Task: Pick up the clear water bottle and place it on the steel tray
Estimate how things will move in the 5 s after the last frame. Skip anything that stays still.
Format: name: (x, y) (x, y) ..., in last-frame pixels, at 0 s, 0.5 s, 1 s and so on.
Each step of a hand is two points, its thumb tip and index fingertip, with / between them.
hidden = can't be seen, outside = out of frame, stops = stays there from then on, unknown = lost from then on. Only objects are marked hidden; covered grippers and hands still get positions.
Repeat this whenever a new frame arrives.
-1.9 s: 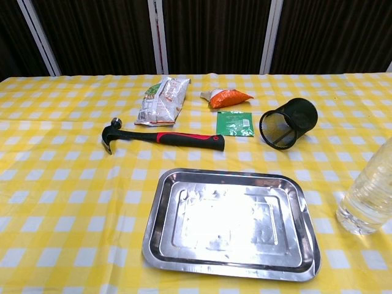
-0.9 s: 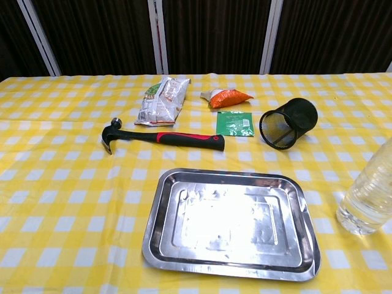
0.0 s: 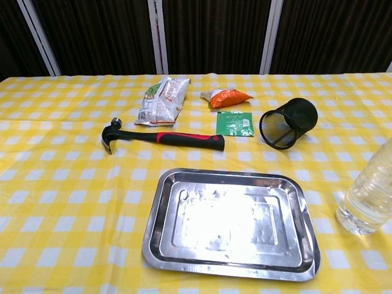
clear water bottle: (374, 187) (374, 187) (374, 187) (374, 187) (374, 186) (376, 182) (378, 140) (361, 118) (329, 89) (313, 50) (331, 48)
right robot hand: outside outside outside (373, 205)/(349, 147) (362, 208)/(343, 169) (357, 191)/(349, 172) (358, 147)/(351, 133) (324, 147)/(317, 131) (283, 125)/(278, 108) (270, 64)/(264, 54) (293, 45)/(285, 40)

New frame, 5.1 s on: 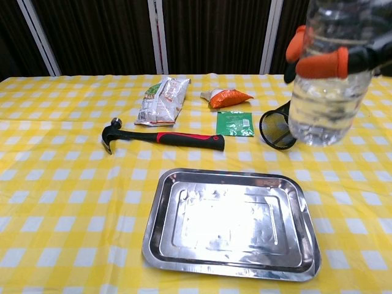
clear water bottle: (336, 61) (334, 99) (359, 43) (370, 26) (358, 81) (369, 54) (380, 28) (369, 56) (355, 99) (385, 135) hidden
right robot hand: (297, 68)/(288, 59) (288, 137)/(284, 126) (325, 31)/(317, 25) (347, 0)/(337, 0) (320, 99)/(311, 97) (347, 35)/(335, 31) outside outside (324, 103)/(315, 96) (381, 99)/(379, 92) outside

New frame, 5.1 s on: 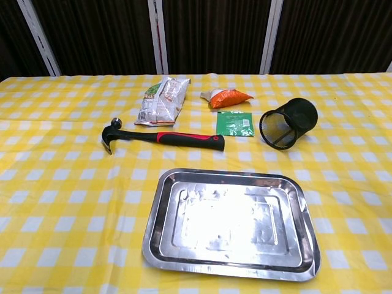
clear water bottle: hidden (289, 75) (347, 72) hidden (358, 104) (235, 139) (242, 144) (251, 166) (251, 181) (252, 190) (260, 192)
steel tray: (232, 222) (232, 222) (232, 222) (232, 222) (232, 222) (232, 222) (232, 223) (233, 224) (236, 225) (238, 226) (239, 227)
right robot hand: outside (243, 96)/(238, 85) (307, 91)/(303, 83) outside (318, 133)/(308, 121) (197, 175)/(197, 162) (205, 175)/(206, 162) (217, 195)/(217, 181) (219, 211)/(218, 196) (219, 233)/(212, 187) (254, 236)/(233, 172)

